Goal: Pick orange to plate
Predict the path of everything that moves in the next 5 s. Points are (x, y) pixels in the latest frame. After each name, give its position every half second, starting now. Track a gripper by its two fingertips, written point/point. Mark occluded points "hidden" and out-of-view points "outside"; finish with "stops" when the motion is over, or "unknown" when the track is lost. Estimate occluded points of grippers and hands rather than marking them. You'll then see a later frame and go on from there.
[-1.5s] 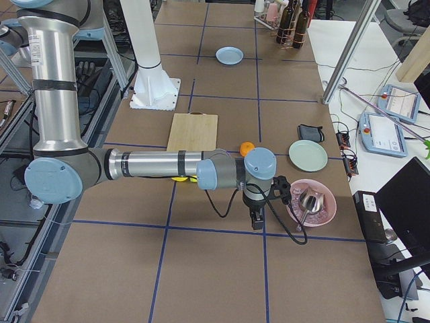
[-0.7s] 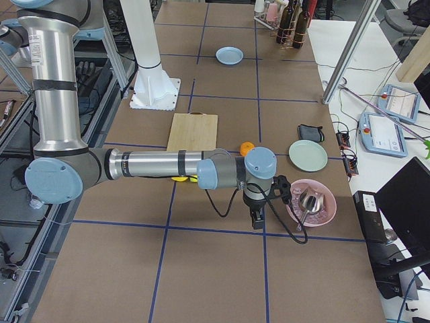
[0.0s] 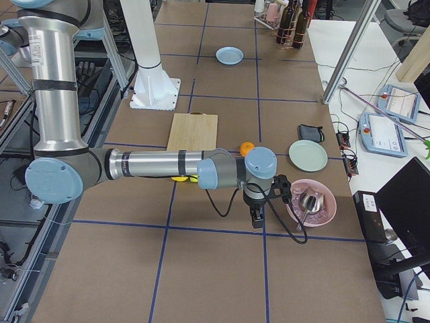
light blue plate: (229, 56) (229, 56) (229, 56) (229, 56) (229, 56) (229, 56) (235, 60) (243, 65) (249, 72) (247, 83) (246, 94)
left gripper: outside outside outside (231, 45)/(230, 42) (231, 47)/(231, 44) (232, 49)/(232, 46) (236, 52)/(236, 50) (243, 57)/(242, 55) (247, 63)/(247, 61) (245, 73)/(245, 71) (243, 84)/(243, 82)

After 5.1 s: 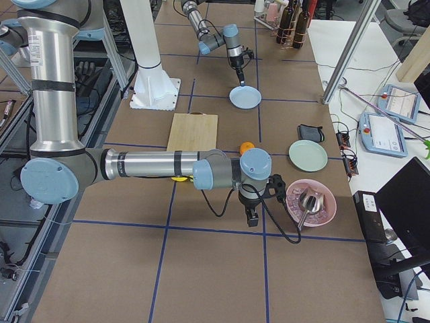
right gripper: (253, 226)/(252, 218) (259, 207)/(257, 200) (264, 189)/(261, 182) (268, 172)/(265, 165) (267, 162)/(265, 155) (260, 157)/(257, 150) (253, 151)/(250, 145) stops

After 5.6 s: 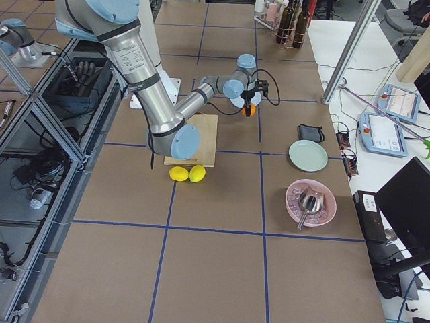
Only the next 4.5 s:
orange: (249, 109) (246, 101) (244, 94) (246, 97) (249, 96) stops
right gripper: (248, 116)/(248, 108) (246, 107)/(246, 100) (244, 100)/(243, 93) (250, 100)/(248, 94) (267, 118)/(268, 112) (275, 145)/(277, 140) (256, 198)/(255, 191) (244, 223)/(242, 216) (241, 227)/(239, 219) (241, 227)/(239, 219)

